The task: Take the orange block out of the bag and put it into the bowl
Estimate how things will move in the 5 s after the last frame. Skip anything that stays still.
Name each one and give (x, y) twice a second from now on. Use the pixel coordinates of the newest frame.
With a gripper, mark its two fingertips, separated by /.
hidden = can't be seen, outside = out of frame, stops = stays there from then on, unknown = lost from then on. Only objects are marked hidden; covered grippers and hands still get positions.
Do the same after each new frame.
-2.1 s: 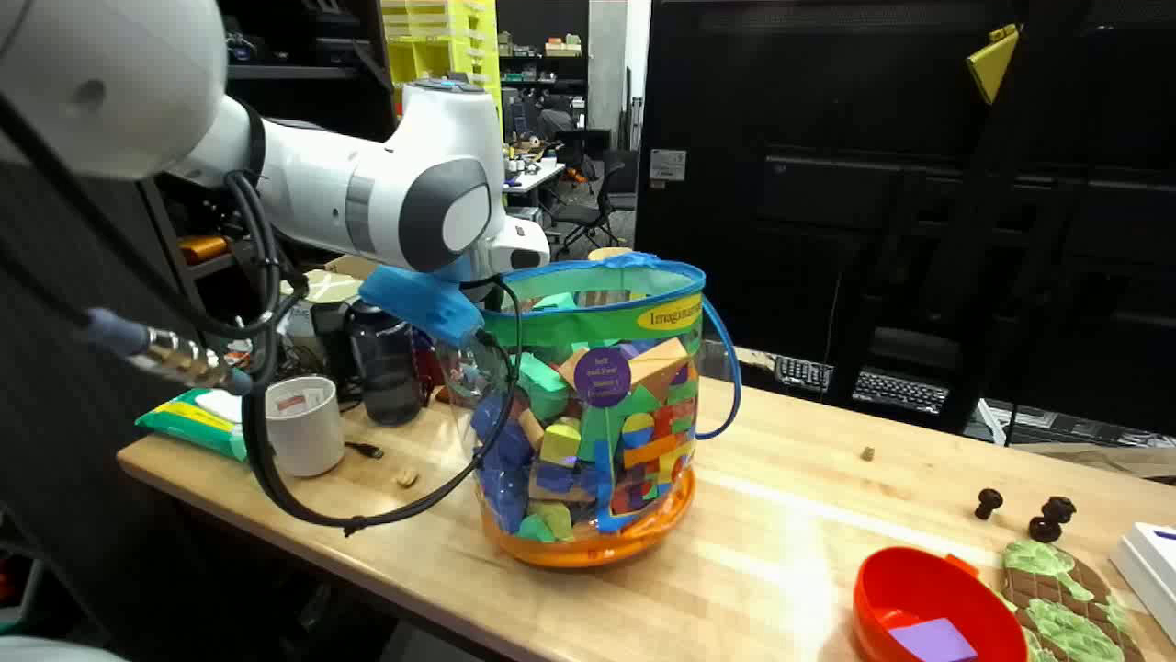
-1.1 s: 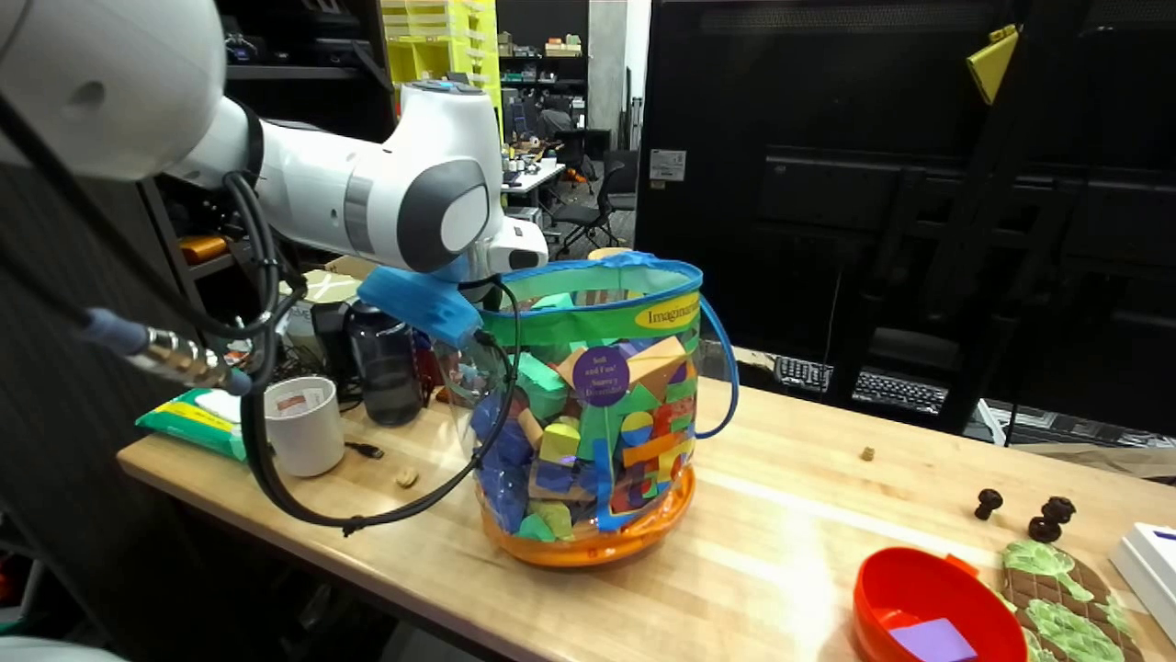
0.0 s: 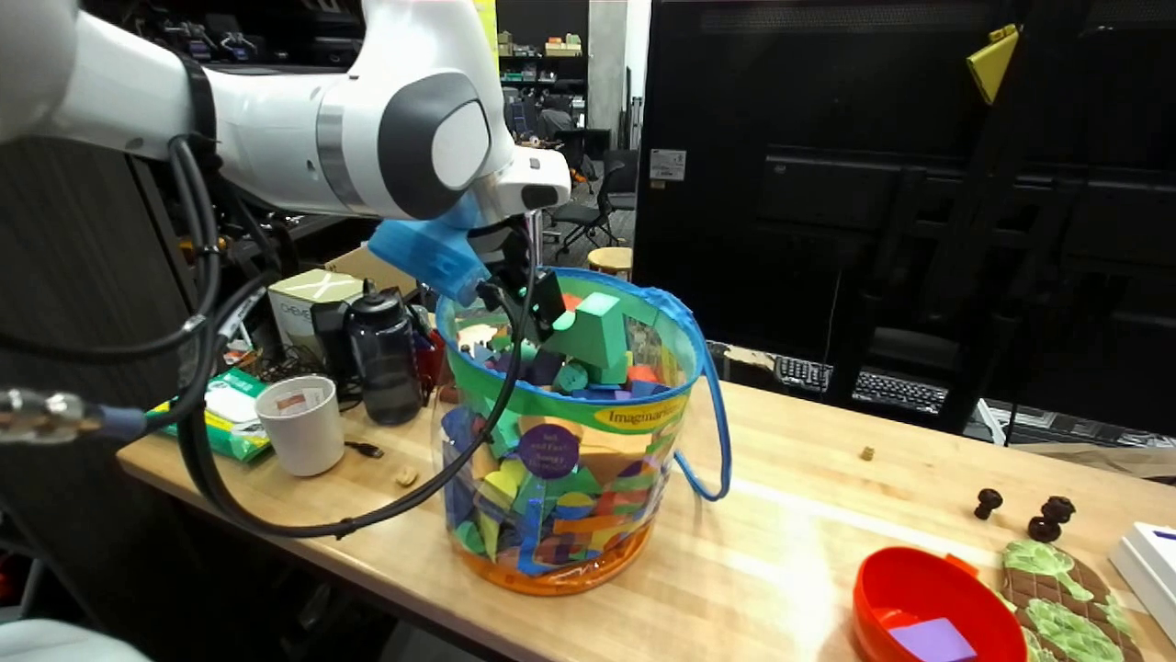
orange block: (566, 311) (566, 316) (566, 316) (566, 316) (566, 316) (565, 317) (561, 320) (565, 323) (568, 320) (592, 301) (622, 292)
gripper: (546, 337)/(498, 310) (564, 324)/(517, 295) (589, 316)/(537, 291) (599, 309)/(538, 295) (587, 312)/(524, 305) (589, 313)/(526, 310) (597, 317)/(542, 313) (587, 317)/(559, 315) (588, 313)/(561, 311) (604, 290)/(576, 285) (633, 283)/(604, 274)

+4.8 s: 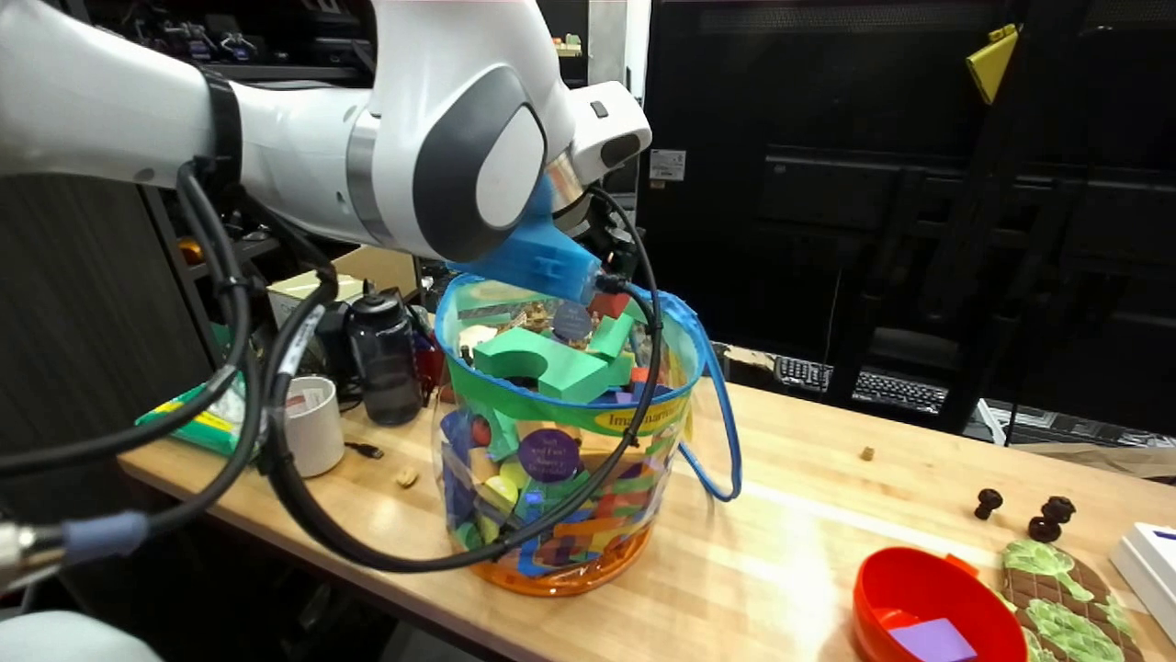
orange block: (608, 296) (644, 289) (718, 314) (775, 360) (829, 407) (877, 465) (924, 523) (921, 564) (908, 585) stops
gripper: (620, 283)/(592, 276) (664, 280)/(635, 267) (739, 315)/(712, 292) (764, 372)/(741, 343) (854, 412)/(827, 376) (911, 472)/(884, 436) (957, 532)/(931, 493) (950, 582)/(920, 524) (952, 575)/(903, 488) (944, 508)/(886, 434) (939, 422)/(868, 359)

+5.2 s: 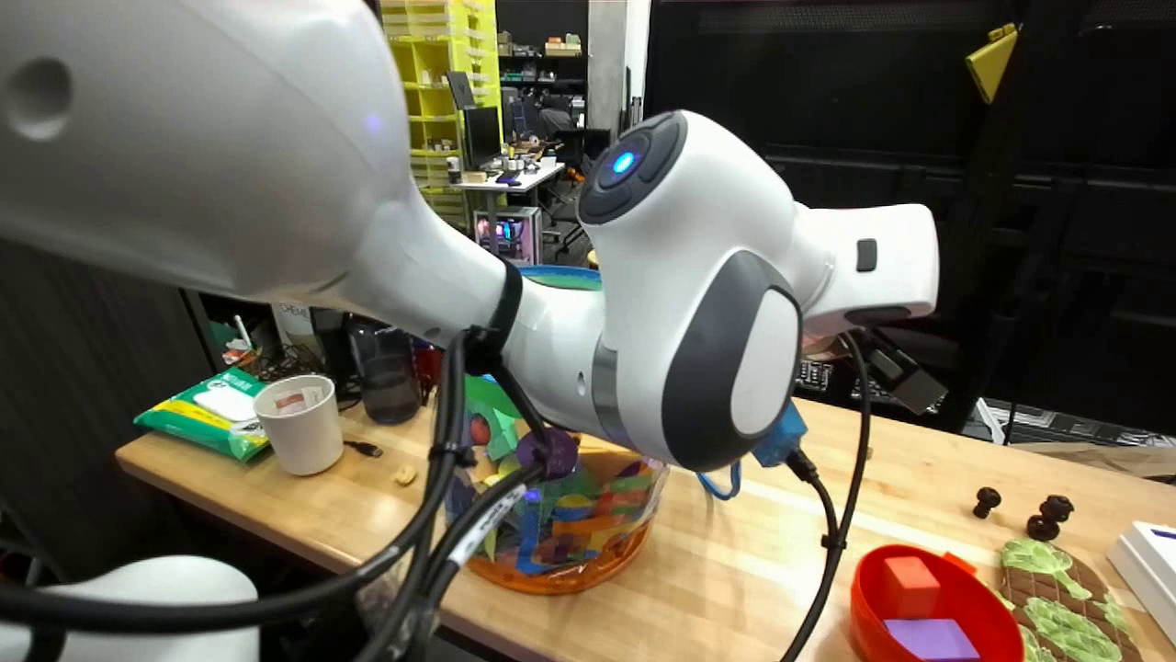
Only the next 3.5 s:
gripper: (921, 390)/(847, 332) (808, 334)/(742, 292) (726, 263)/(666, 229) (615, 262)/(561, 241) (583, 285)/(531, 261) (576, 308)/(521, 285) (567, 331)/(507, 309) (567, 334)/(506, 311)

